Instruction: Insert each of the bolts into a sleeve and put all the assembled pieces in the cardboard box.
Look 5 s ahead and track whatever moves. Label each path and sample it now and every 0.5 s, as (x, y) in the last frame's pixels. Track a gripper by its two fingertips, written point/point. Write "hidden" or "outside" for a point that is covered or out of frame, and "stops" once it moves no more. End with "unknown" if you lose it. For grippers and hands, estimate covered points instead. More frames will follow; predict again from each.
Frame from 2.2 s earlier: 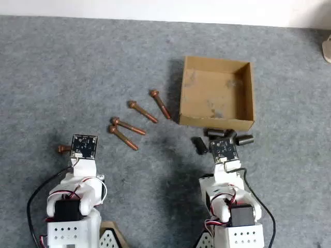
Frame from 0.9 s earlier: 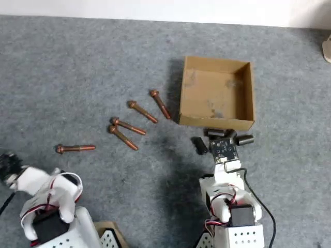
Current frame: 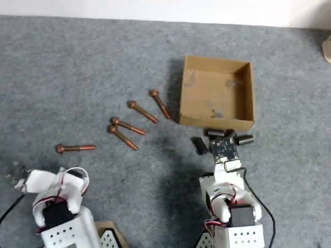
copper bolt: (76, 148) (76, 148) (76, 148) (76, 148) (76, 148) (76, 148) (76, 148) (76, 148) (76, 148) (75, 152) (73, 160)
left gripper: (66, 182)/(68, 178) (59, 183)/(59, 178) (60, 184)/(60, 177) (64, 177)/(64, 164) (69, 169)/(68, 151) (73, 162)/(71, 140) (74, 160)/(74, 140) (65, 158)/(64, 141) (64, 156)/(64, 144) (64, 156)/(64, 149) (62, 162)/(63, 155)

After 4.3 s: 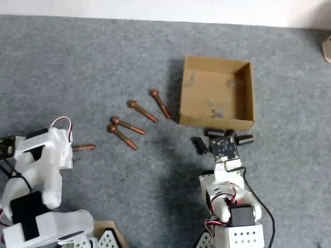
copper bolt: (76, 149) (74, 157) (72, 165) (73, 176) (68, 177) (69, 173) (71, 172) (71, 172) (73, 171) (85, 153) (99, 130)
left gripper: (65, 153)/(64, 146) (62, 159)/(63, 152) (60, 166)/(62, 159) (61, 175)/(64, 168) (57, 170)/(63, 165) (60, 164)/(66, 160) (62, 162)/(68, 159) (63, 162)/(69, 159) (66, 160)/(73, 158) (77, 144)/(85, 140) (90, 124)/(99, 119)
right gripper: (218, 169)/(214, 170) (217, 166)/(212, 167) (216, 163)/(210, 164) (214, 157)/(208, 158) (214, 159)/(207, 162) (217, 152)/(206, 156) (211, 146)/(198, 151) (207, 143)/(195, 149) (206, 143)/(197, 148) (197, 139)/(187, 144) (185, 134)/(175, 140)

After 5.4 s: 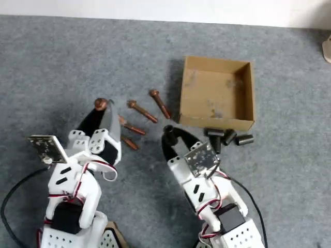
copper bolt: (111, 113) (121, 118) (131, 123) (142, 128) (143, 132) (149, 139) (160, 140) (174, 137) (188, 134) (193, 118) (195, 99)
black sleeve: (171, 135) (166, 141) (162, 148) (158, 154) (158, 154) (158, 151) (165, 146) (176, 140) (188, 135) (192, 119) (195, 100)
left gripper: (101, 107)/(111, 102) (112, 112)/(121, 107) (122, 117)/(132, 112) (133, 121)/(143, 117) (133, 125)/(143, 120) (139, 130)/(149, 126) (135, 133)/(154, 129) (122, 133)/(155, 130) (109, 133)/(157, 131) (103, 138)/(152, 137) (99, 145)/(146, 145)
right gripper: (175, 130)/(165, 136) (170, 136)/(160, 143) (166, 142)/(156, 149) (161, 148)/(152, 156) (161, 148)/(152, 156) (160, 144)/(152, 153) (167, 138)/(158, 146) (179, 133)/(169, 139) (191, 128)/(180, 133) (196, 113)/(186, 117) (200, 96)/(189, 99)

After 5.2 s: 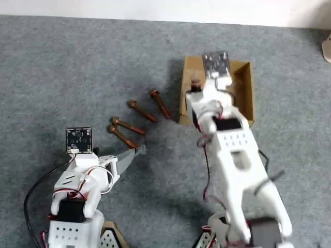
copper bolt: (197, 91) (193, 96) (190, 100) (187, 104) stops
black sleeve: (197, 93) (193, 98) (190, 102) (187, 106) stops
right gripper: (202, 89)/(191, 92) (215, 95)/(203, 97) (229, 101)/(216, 102) (240, 109)/(226, 107) (241, 125)/(228, 117) (242, 141)/(229, 127) (242, 145)/(228, 127) (242, 140)/(225, 119) (235, 138)/(218, 120) (233, 139)/(219, 126) (232, 141)/(222, 132)

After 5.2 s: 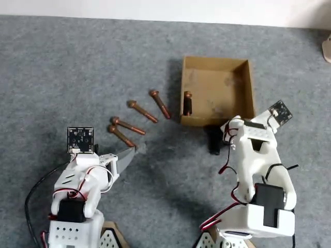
copper bolt: (123, 137) (123, 137) (123, 137) (123, 137) (123, 137) (123, 137) (122, 138) (119, 140) (115, 142) (113, 137) (123, 123)
left gripper: (97, 145)/(144, 147) (89, 149)/(139, 144) (84, 150)/(132, 141) (93, 148)/(139, 129) (101, 146)/(140, 119) (103, 144)/(130, 118) (103, 141)/(118, 127) (102, 141)/(114, 130) (102, 140)/(110, 132) (102, 131)/(108, 126) (116, 113)/(123, 111)
right gripper: (232, 141)/(223, 134) (232, 141)/(223, 135) (232, 142)/(223, 135) (232, 142)/(223, 135) (232, 142)/(223, 135) (232, 142)/(223, 135) (229, 142)/(221, 136) (224, 143)/(215, 138) (218, 144)/(209, 141) (212, 131)/(201, 129) (197, 121)/(186, 123)

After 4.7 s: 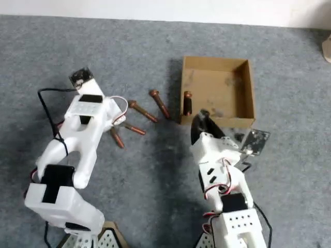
copper bolt: (112, 131) (130, 118) (140, 114) (149, 120) (133, 118) (138, 121) (145, 114) (147, 114) (152, 116) (164, 122) (177, 128)
black sleeve: (203, 120) (185, 128) (188, 131) (189, 137) (187, 138) (179, 129) (170, 130) (163, 134) (166, 134) (173, 133) (180, 133)
left gripper: (102, 123)/(109, 118) (125, 106)/(133, 106) (134, 101)/(144, 101) (142, 112)/(153, 109) (125, 110)/(134, 106) (128, 113)/(138, 109) (134, 106)/(144, 101) (136, 106)/(146, 101) (137, 108)/(151, 106) (141, 113)/(165, 117) (144, 118)/(179, 129)
right gripper: (208, 118)/(197, 116) (189, 122)/(178, 128) (192, 126)/(182, 131) (194, 133)/(183, 139) (191, 133)/(180, 141) (184, 123)/(173, 130) (174, 124)/(164, 133) (166, 127)/(157, 137) (169, 127)/(160, 137) (177, 126)/(167, 135) (185, 125)/(174, 133)

